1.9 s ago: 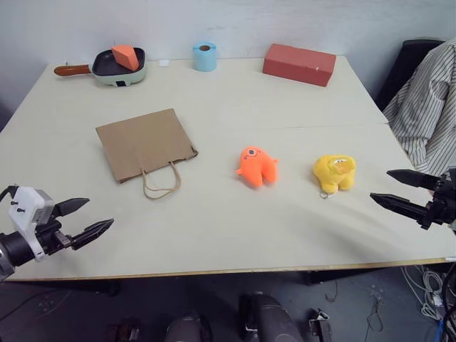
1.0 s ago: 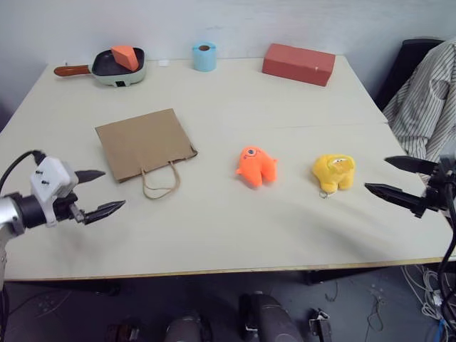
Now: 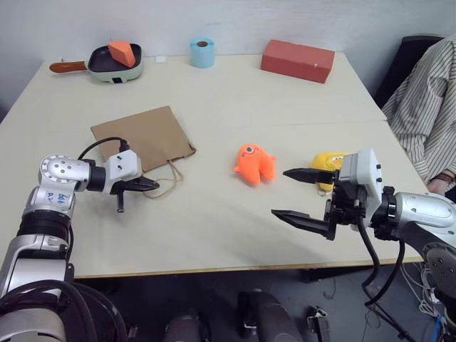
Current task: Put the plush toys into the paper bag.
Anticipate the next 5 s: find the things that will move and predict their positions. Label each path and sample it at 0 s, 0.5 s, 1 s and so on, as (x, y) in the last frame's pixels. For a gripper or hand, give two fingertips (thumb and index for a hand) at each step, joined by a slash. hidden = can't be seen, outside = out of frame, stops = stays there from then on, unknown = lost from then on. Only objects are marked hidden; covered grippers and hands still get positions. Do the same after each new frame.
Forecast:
brown paper bag: (142, 143) (170, 160) (177, 169) (174, 172) (172, 176) (170, 180) (172, 185) (172, 185) (175, 184) (178, 183) (180, 182)
orange plush toy: (255, 164) (252, 163) (247, 163) (242, 162) (239, 162) (239, 162) (239, 162) (239, 162) (242, 162) (245, 162) (247, 162)
yellow plush toy: (333, 170) (330, 170) (324, 168) (318, 167) (316, 167) (316, 167) (316, 167) (315, 166) (318, 167) (322, 167) (324, 168)
left gripper: (158, 183)/(160, 186) (183, 153)/(184, 155) (193, 139)/(194, 142) (186, 112)/(187, 115) (187, 121)/(189, 124) (195, 140)/(196, 143) (192, 144)/(194, 147) (180, 116)/(181, 119) (179, 116)/(181, 119) (183, 127)/(184, 129) (186, 136)/(187, 139)
right gripper: (283, 173)/(271, 211) (246, 170)/(240, 185) (210, 171)/(206, 178) (187, 175)/(185, 180) (175, 185)/(174, 191) (166, 192)/(164, 201) (158, 194)/(158, 203) (161, 191)/(160, 198) (187, 181)/(184, 189) (218, 171)/(213, 180) (254, 154)/(244, 166)
human hand: (427, 190)/(432, 204) (424, 191)/(436, 209) (420, 188)/(432, 206) (414, 184)/(427, 202) (411, 182)/(425, 201) (411, 182)/(425, 201) (411, 182)/(425, 201) (410, 182)/(424, 200) (413, 184)/(427, 203) (418, 187)/(431, 206) (420, 188)/(433, 207)

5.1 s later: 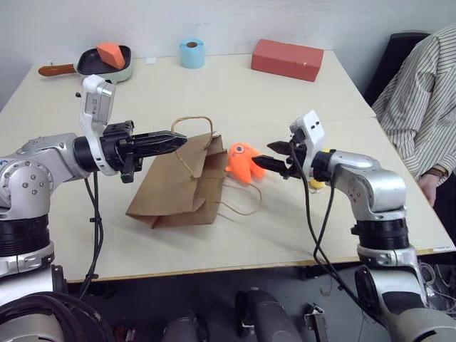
brown paper bag: (179, 182) (174, 182) (173, 182) (172, 182) (172, 190) (177, 192) (176, 192) (177, 192) (171, 194) stops
orange plush toy: (246, 162) (245, 159) (259, 147) (198, 177) (185, 182) (191, 185) (190, 185) (190, 185) hidden hidden hidden
yellow plush toy: (323, 167) (322, 167) (322, 167) (322, 167) (322, 167) (327, 168) (313, 166) (261, 165) (200, 181) (185, 184) (187, 184)
left gripper: (187, 138)/(187, 140) (187, 136)/(188, 138) (187, 135)/(187, 138) (198, 130)/(199, 133) (200, 131)/(202, 134) (194, 132)/(195, 135) (194, 131)/(195, 134) (191, 134)/(192, 136) (199, 136)/(200, 139) stops
right gripper: (266, 145)/(252, 159) (242, 159)/(238, 164) (262, 145)/(257, 151) (197, 172)/(193, 178) (182, 176)/(180, 185) (283, 151)/(270, 169) (319, 155)/(316, 159) (268, 152)/(264, 155) (195, 170)/(193, 176) (193, 170)/(184, 181) (243, 179)/(229, 187)

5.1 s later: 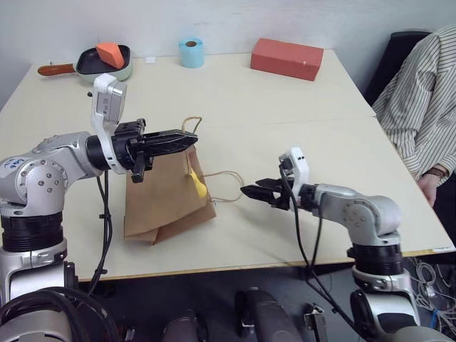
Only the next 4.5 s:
brown paper bag: (169, 194) (171, 193) (211, 177) (252, 162) (256, 163) (261, 163) (261, 157) (268, 154) (270, 176) (264, 188)
orange plush toy: hidden hidden hidden (261, 161) (266, 164) (271, 165) (271, 161) (275, 160) (298, 196) (291, 190)
yellow plush toy: (188, 185) (192, 185) (219, 172) (245, 162) (249, 165) (254, 165) (255, 156) (261, 151) (266, 172) (264, 185)
left gripper: (197, 136)/(198, 139) (196, 135)/(197, 138) (208, 121)/(209, 124) (214, 110)/(217, 115) (209, 132)/(217, 147) (219, 172)/(233, 198) (231, 170)/(247, 196) (234, 164)/(247, 179) (230, 180)/(234, 185) (210, 185)/(210, 194)
right gripper: (255, 182)/(240, 189) (242, 178)/(234, 181) (262, 137)/(260, 139) (293, 107)/(287, 113) (304, 147)/(293, 156) (289, 194)/(284, 199) (252, 196)/(249, 198) (250, 195)/(248, 197) (318, 201)/(317, 204) (375, 194)/(372, 209)
human hand: (418, 187)/(431, 207) (420, 188)/(433, 208) outside outside outside (431, 196)/(442, 215) (432, 195)/(443, 214) outside (402, 143)/(404, 151) (401, 143)/(403, 150)

